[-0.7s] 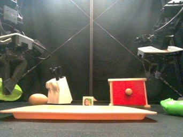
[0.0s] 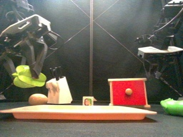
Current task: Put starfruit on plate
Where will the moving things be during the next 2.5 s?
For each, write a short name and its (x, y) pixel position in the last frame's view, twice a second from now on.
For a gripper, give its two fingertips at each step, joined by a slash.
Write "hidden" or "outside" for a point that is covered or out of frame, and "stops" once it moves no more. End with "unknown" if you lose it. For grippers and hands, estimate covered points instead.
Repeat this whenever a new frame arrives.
green starfruit: (29, 77) (60, 86) (76, 94) (76, 94) (77, 97) (77, 100)
left gripper: (16, 81)/(35, 78) (49, 96)/(71, 85) (67, 105)/(89, 93) (67, 105)/(89, 93) (65, 106)/(92, 91) (64, 102)/(94, 86)

